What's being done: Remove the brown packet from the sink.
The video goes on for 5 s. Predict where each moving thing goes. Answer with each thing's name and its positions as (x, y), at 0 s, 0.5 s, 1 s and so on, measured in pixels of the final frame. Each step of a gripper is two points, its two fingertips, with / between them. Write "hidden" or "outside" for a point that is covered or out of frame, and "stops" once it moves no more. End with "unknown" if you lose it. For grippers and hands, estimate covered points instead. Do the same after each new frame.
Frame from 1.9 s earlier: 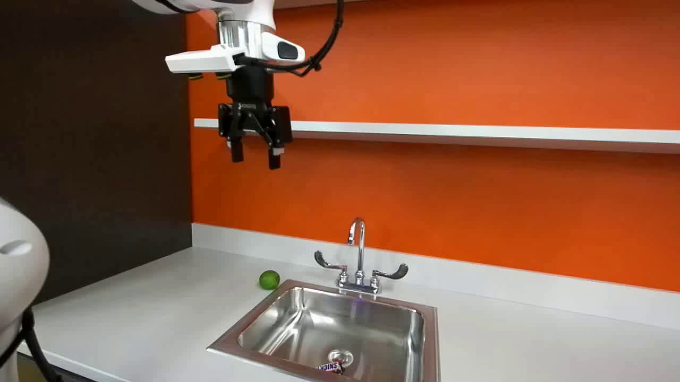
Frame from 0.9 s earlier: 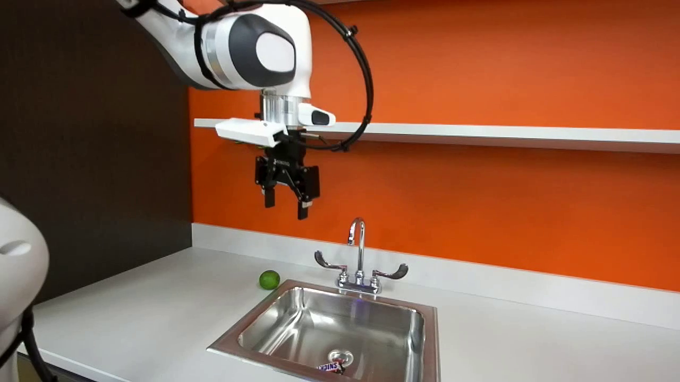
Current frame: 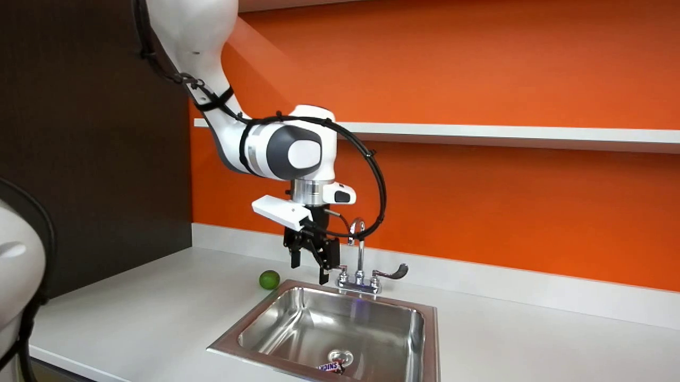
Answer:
gripper: (324, 282)/(296, 268) (330, 309)/(304, 293) (335, 333)/(310, 315) (338, 351)/(313, 333) (337, 366)/(312, 348) (338, 366)/(313, 347) (339, 366)/(313, 348) (340, 363)/(315, 346) (331, 371)/(311, 351) (326, 373)/(310, 352) (323, 378)/(309, 357)

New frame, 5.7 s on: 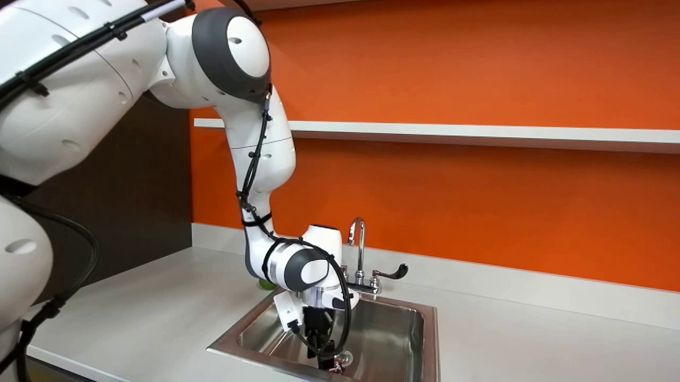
brown Snickers packet: (324, 372) (324, 372) (324, 370) (324, 366) (326, 352) (325, 333) (308, 316) (273, 306) (239, 297) (219, 304) (218, 311)
gripper: (324, 380)/(311, 358) outside/(312, 369) outside/(314, 376) (319, 378)/(316, 373) (327, 357)/(324, 353) (327, 339)/(323, 335) (313, 318)/(308, 316) (281, 301)/(275, 301) (242, 298)/(235, 299) (223, 305)/(215, 307) (226, 307)/(210, 311)

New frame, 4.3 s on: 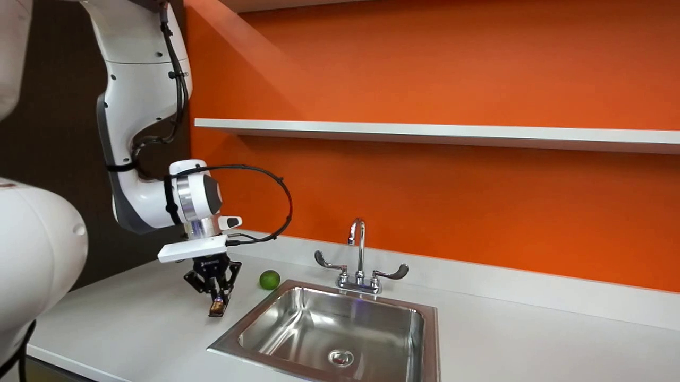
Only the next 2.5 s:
brown Snickers packet: (220, 301) (217, 308) (221, 315) stops
gripper: (226, 302)/(219, 303) (223, 308)/(213, 311) (232, 302)/(203, 310) (243, 299)/(210, 301) (245, 300)/(214, 298) (238, 306)/(208, 301)

